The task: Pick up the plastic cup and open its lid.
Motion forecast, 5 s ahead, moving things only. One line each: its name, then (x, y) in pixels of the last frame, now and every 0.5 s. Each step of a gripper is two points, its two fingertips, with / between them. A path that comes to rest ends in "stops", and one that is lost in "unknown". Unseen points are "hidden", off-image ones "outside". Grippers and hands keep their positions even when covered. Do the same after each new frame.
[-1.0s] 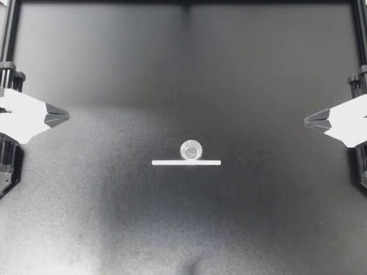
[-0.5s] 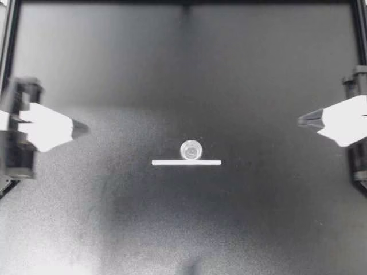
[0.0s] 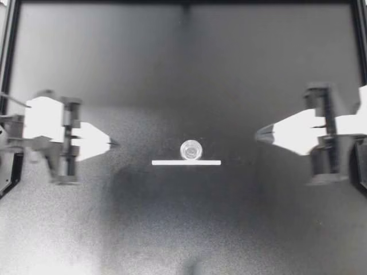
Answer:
clear plastic cup: (191, 151) (191, 151) (189, 151) (187, 151) (185, 151) (181, 151) (183, 149) (187, 143) (188, 137) (189, 130) (189, 128)
clear plastic lid: (191, 150) (191, 150) (191, 150) (192, 150) (192, 150) (187, 151) (189, 148) (192, 142) (192, 135) (192, 128) (189, 125)
left gripper: (119, 143)/(119, 146) (146, 136)/(152, 164) (158, 137)/(164, 164) (171, 138)/(175, 164) (183, 139)/(187, 164) (184, 140)/(187, 162) (186, 139)/(188, 159) (189, 133)/(191, 154) (190, 127)/(195, 148) (192, 121)/(199, 143) (192, 120)/(201, 143)
right gripper: (255, 134)/(255, 138) (217, 136)/(217, 140) (210, 139)/(210, 143) (204, 142)/(204, 146) (197, 145)/(197, 149) (198, 146)/(198, 150) (200, 141)/(200, 144) (205, 131)/(205, 136) (206, 129)/(206, 136) (208, 126)/(207, 136) (205, 121)/(204, 133)

